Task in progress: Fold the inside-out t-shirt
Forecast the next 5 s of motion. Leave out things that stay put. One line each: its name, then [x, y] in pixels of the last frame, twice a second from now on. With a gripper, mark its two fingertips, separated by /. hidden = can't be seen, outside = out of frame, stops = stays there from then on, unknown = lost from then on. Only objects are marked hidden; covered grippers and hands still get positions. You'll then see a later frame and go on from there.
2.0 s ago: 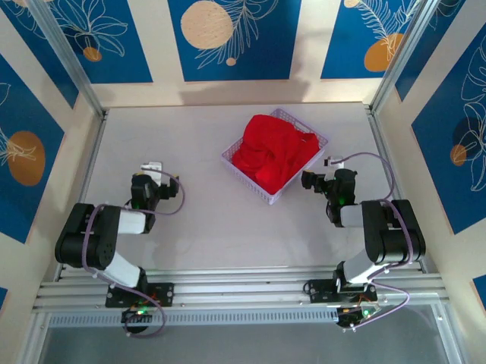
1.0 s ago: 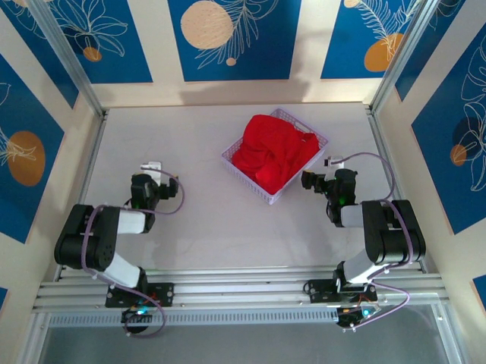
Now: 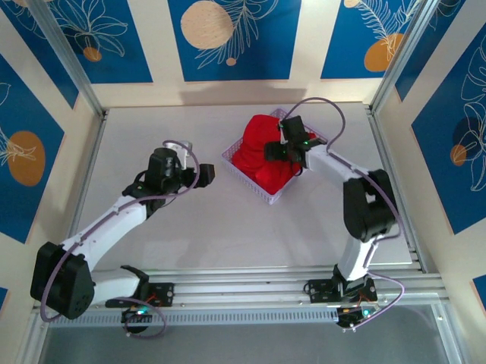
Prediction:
red t-shirt: [273, 152] [271, 152] [245, 136] [186, 195] stops
lavender plastic basket: [275, 155] [275, 155] [275, 155] [275, 155] [275, 155] [282, 153] [318, 143] [354, 132] [362, 129] stops
navy blue garment: hidden [279, 157] [279, 157] [279, 157] [279, 157] [285, 155] [319, 144] [353, 134] [361, 131] stops
robot's left gripper: [187, 166]/[211, 168] [174, 169]/[200, 169] [123, 170]/[150, 158] [103, 178]/[129, 162] [143, 199]/[166, 187] [143, 195]/[166, 183] [143, 195]/[166, 184] [148, 197]/[172, 188] [150, 196]/[174, 188] [153, 184]/[172, 178] [171, 187]/[191, 186]
robot's right gripper: [270, 151]/[290, 150] [280, 131]/[281, 130] [215, 90]/[215, 89] [162, 154]/[168, 150] [228, 148]/[249, 144] [235, 139]/[254, 140] [291, 145]/[297, 145] [325, 145]/[328, 144] [325, 138]/[340, 135] [237, 150]/[252, 146] [220, 186]/[233, 183]

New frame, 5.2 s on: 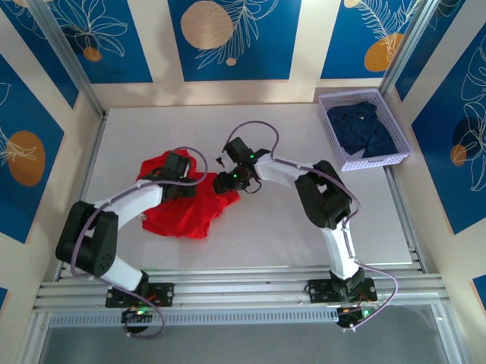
red t-shirt: [185, 195] [188, 196] [254, 138] [215, 179] [216, 168] [219, 156] [221, 146] [222, 130] [225, 139] [235, 152] [241, 159]
robot's left gripper: [178, 186]/[191, 187] [177, 162]/[177, 162] [149, 115]/[149, 115] [157, 147]/[157, 147] [158, 149]/[158, 149] [115, 101]/[115, 101] [114, 92]/[114, 92] [110, 75]/[110, 75] [89, 81]/[89, 81] [149, 67]/[152, 66] [161, 128]/[179, 123]
robot's right gripper: [217, 190]/[227, 188] [234, 165]/[235, 164] [307, 107]/[307, 107] [283, 152]/[298, 152] [242, 203]/[247, 201] [278, 106]/[278, 105] [303, 94]/[304, 94] [323, 65]/[324, 65] [338, 75]/[339, 75] [312, 51]/[317, 52] [285, 134]/[298, 135]

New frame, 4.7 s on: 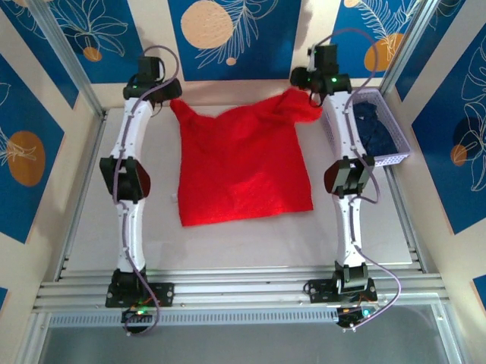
robot's left gripper: [161, 91]/[175, 87] [174, 151]/[191, 147] [179, 202]/[197, 199] [193, 204]/[210, 209] [240, 196]/[251, 212] [250, 194]/[257, 205] [245, 189]/[254, 201] [245, 190]/[247, 193] [247, 182]/[247, 182] [240, 159]/[240, 159] [240, 161]/[240, 161]
robot's right gripper: [295, 75]/[306, 77] [280, 154]/[293, 155] [298, 197]/[311, 198] [308, 194]/[310, 195] [304, 177]/[304, 178] [306, 175]/[306, 175] [307, 175]/[307, 175] [307, 175]/[307, 175] [292, 175]/[307, 176] [235, 216]/[242, 209] [235, 186]/[240, 183]

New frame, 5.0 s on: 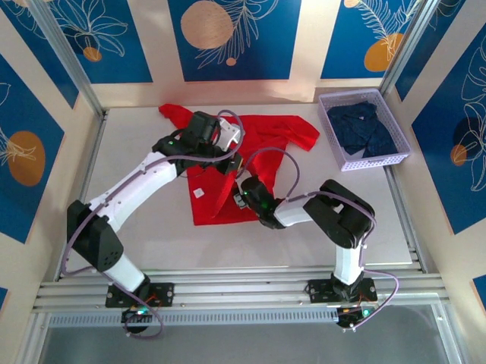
red t-shirt: [238, 163] [240, 177] [244, 175] [243, 163] [241, 155] [245, 157] [249, 162] [249, 167] [242, 167] [240, 181] [238, 186]
robot's left gripper: [240, 161]/[240, 161] [255, 158]/[255, 158] [271, 146]/[271, 146] [276, 138]/[276, 138] [275, 145]/[275, 145] [234, 122]/[234, 122] [188, 118]/[188, 118] [207, 126]/[207, 126] [177, 159]/[177, 159] [173, 173]/[186, 168] [222, 162]/[236, 162]
robot's right gripper: [235, 186]/[240, 183] [236, 182]/[243, 179] [231, 182]/[244, 176] [232, 176]/[249, 169] [230, 169]/[247, 162] [241, 166]/[241, 166] [244, 178]/[244, 178] [230, 161]/[230, 161] [257, 120]/[257, 119] [256, 152]/[257, 152] [259, 165]/[259, 165]

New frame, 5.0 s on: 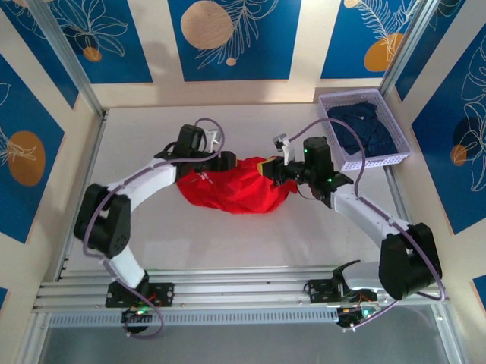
red t-shirt: [238, 186] [245, 169] [240, 173] [235, 178] [231, 182] [232, 183] [233, 183] stops
robot's left gripper: [221, 162]/[235, 162] [221, 130]/[221, 130] [199, 151]/[199, 151] [188, 189]/[202, 189] [228, 196]/[240, 199] [236, 180]/[236, 180] [224, 170]/[224, 170] [223, 171]/[223, 171] [213, 169]/[213, 169] [195, 167]/[209, 172] [235, 194]/[243, 210]
robot's right gripper: [259, 165]/[259, 165] [274, 141]/[274, 140] [268, 177]/[269, 176] [252, 214]/[254, 213] [253, 226]/[255, 225] [257, 213]/[260, 212] [265, 188]/[272, 185] [251, 193]/[260, 190] [258, 173]/[259, 172] [243, 154]/[243, 154] [246, 144]/[246, 144]

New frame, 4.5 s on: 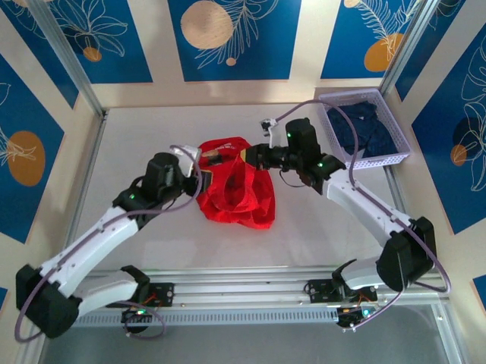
red t-shirt: [236, 184] [236, 184] [236, 184] [233, 184] [232, 173] [253, 155] [258, 173] [252, 190] [250, 191] [250, 192] [252, 195]
robot's left gripper: [196, 168]/[209, 173] [235, 194]/[244, 210] [237, 197]/[237, 197] [224, 159]/[224, 159] [217, 150]/[217, 150] [192, 100]/[192, 100] [198, 138]/[198, 138] [201, 146]/[201, 146] [198, 147]/[198, 147] [171, 173]/[184, 172] [210, 177]/[226, 186]
robot's right gripper: [243, 153]/[243, 153] [246, 144]/[246, 144] [244, 137]/[248, 138] [251, 195]/[264, 190] [255, 192]/[255, 191] [320, 101]/[320, 101] [289, 134]/[298, 133] [247, 186]/[256, 180] [245, 180]/[245, 180] [254, 163]/[255, 163] [262, 176]/[262, 176]

